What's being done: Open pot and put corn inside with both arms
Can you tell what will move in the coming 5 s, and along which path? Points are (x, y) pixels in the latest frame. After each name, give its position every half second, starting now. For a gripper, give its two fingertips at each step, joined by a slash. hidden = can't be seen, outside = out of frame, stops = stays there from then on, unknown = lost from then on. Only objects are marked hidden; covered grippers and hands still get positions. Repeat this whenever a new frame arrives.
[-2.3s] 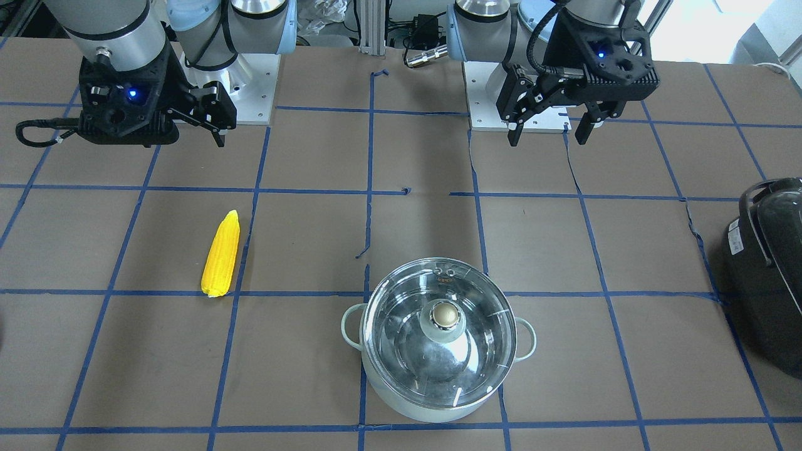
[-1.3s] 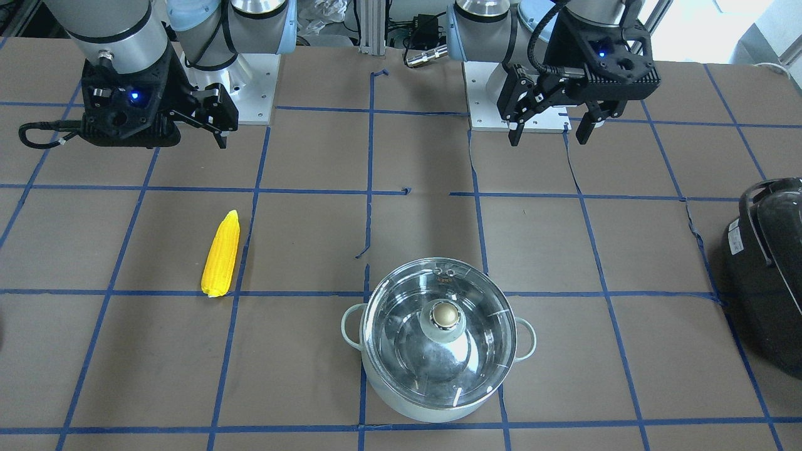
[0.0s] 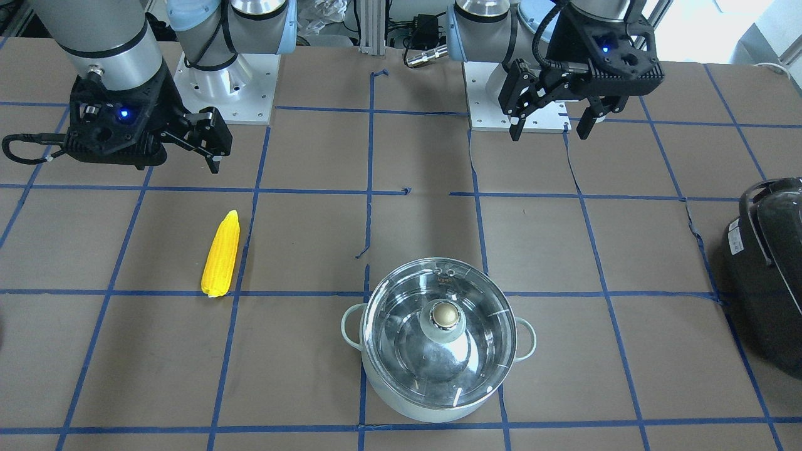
yellow corn cob: (222, 254) (222, 254) (222, 254) (222, 254) (222, 254) (222, 254) (222, 254) (222, 254) (222, 254) (210, 265) (202, 277)
robot's left gripper: (577, 137)/(515, 138) (579, 123)/(517, 124) (579, 121)/(517, 122) (579, 121)/(517, 122) (579, 123)/(517, 124) (571, 182)/(511, 184) (543, 277)/(483, 282) (485, 330)/(426, 333) (474, 330)/(417, 332) (466, 328)/(418, 330) (457, 325)/(427, 326)
robot's right gripper: (215, 168)/(147, 165) (216, 164)/(150, 161) (218, 157)/(151, 154) (220, 182)/(156, 179) (235, 224)/(178, 222) (231, 239)/(181, 235) (235, 249)/(189, 244) (242, 254)/(198, 250) (244, 263)/(204, 259) (228, 274)/(206, 272) (212, 289)/(186, 287)

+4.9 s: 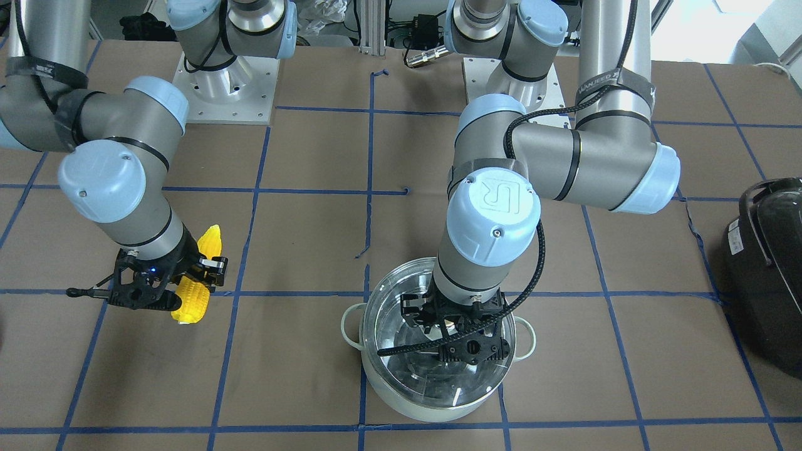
yellow corn cob: (197, 276) (242, 284) (288, 294) (378, 318) (410, 332) (432, 342) (438, 344) stops
glass pot lid with knob: (439, 330) (485, 323) (532, 315) (622, 286) (631, 283) (628, 285) (615, 293) (608, 299) stops
robot's left gripper: (457, 325)/(427, 326) (464, 318)/(433, 319) (550, 305)/(516, 308) (649, 280)/(620, 286) (664, 273)/(638, 276) (641, 282)/(617, 283) (629, 290)/(606, 290) (625, 295)/(602, 296) (639, 293)/(598, 293) (644, 264)/(593, 264) (591, 175)/(531, 179)
robot's right gripper: (212, 288)/(187, 286) (234, 294)/(213, 293) (301, 303)/(279, 302) (387, 326)/(365, 325) (431, 350)/(407, 350) (450, 335)/(396, 337) (448, 315)/(389, 319) (417, 283)/(355, 285) (313, 240)/(248, 242) (242, 196)/(175, 197) (230, 170)/(163, 169)

